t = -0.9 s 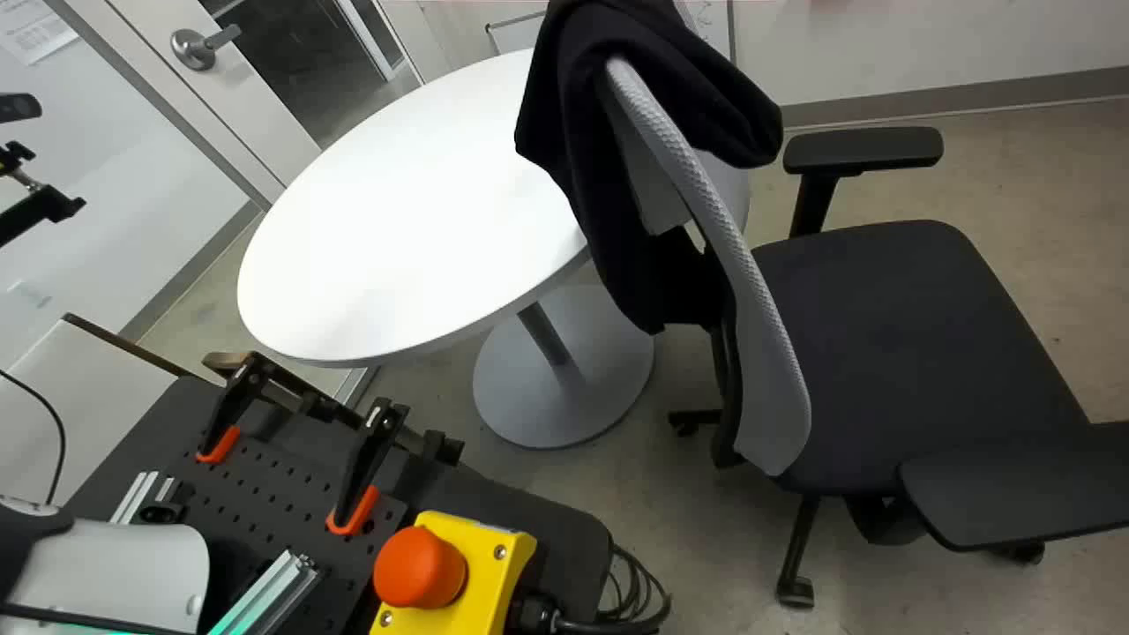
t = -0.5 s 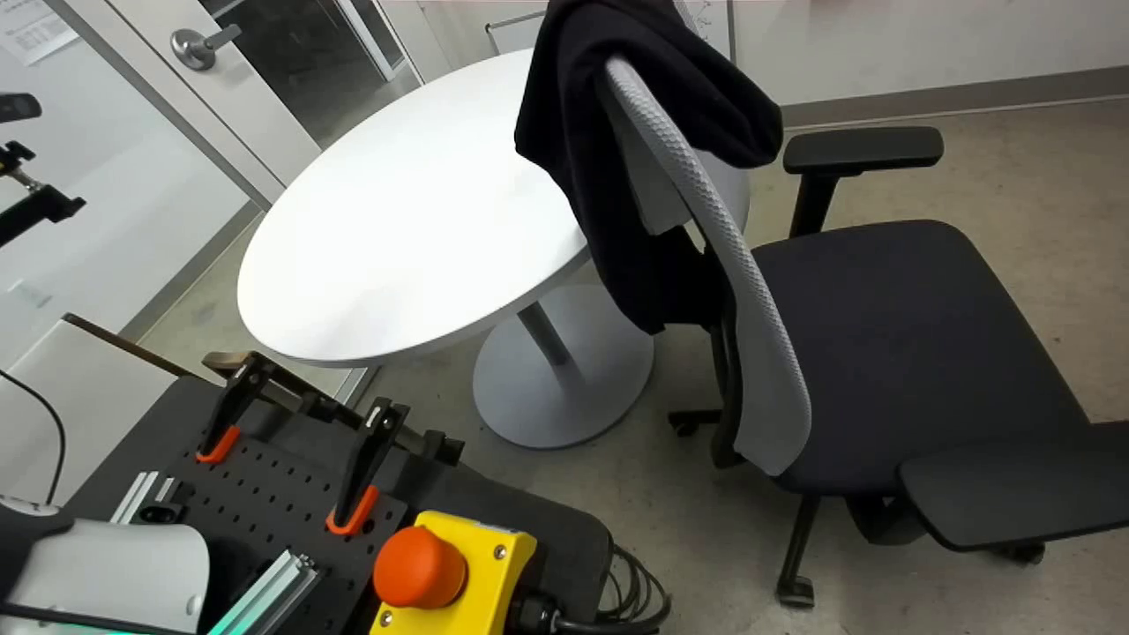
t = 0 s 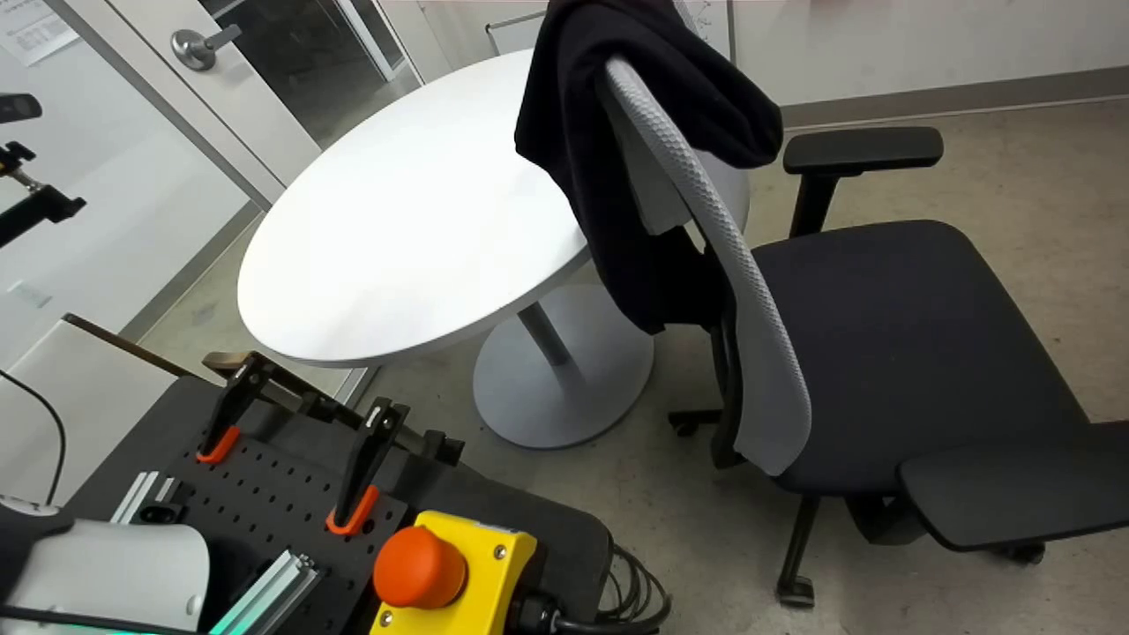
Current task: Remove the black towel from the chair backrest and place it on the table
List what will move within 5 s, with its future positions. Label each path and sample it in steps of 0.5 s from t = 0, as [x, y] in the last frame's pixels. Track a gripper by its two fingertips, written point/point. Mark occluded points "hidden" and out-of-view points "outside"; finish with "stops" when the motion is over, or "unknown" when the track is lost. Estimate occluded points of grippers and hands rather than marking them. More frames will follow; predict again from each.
black towel: [628, 141] [628, 141] [628, 141] [628, 141] [628, 141] [628, 141] [628, 141] [631, 141] [626, 137] [621, 133] [609, 122]
robot gripper: outside outside outside outside outside [499, 11]/[534, 14] [522, 41]/[553, 42] [543, 53]/[563, 51] outside outside outside

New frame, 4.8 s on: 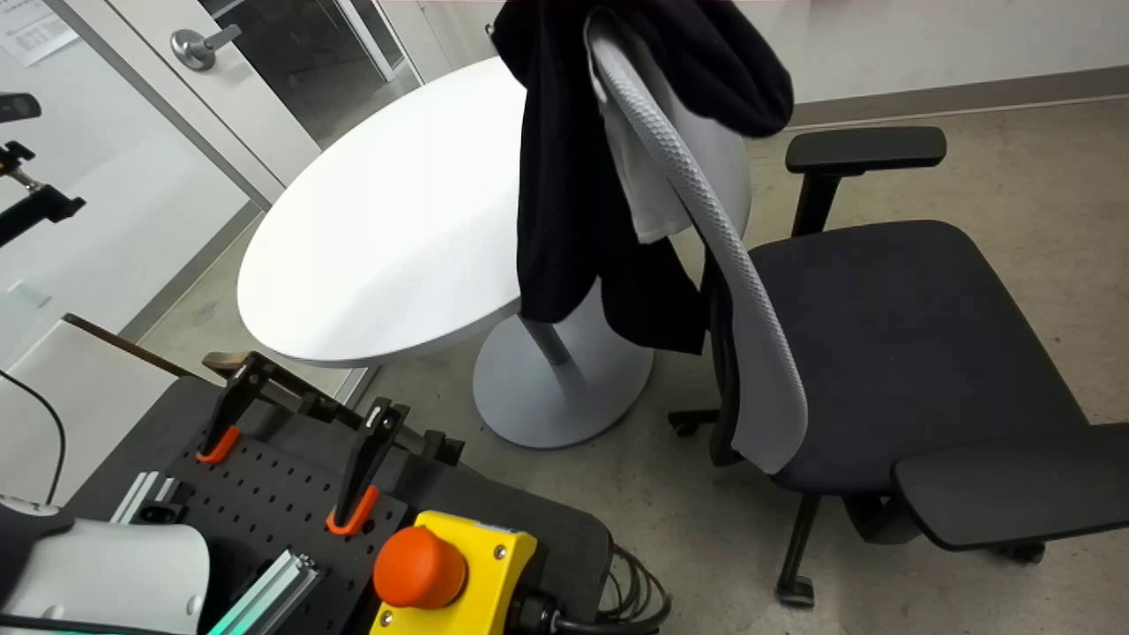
black towel: [617, 131] [595, 110] [577, 87] [565, 61] [555, 30] hidden hidden [459, 18] [414, 52] [417, 120] [442, 198]

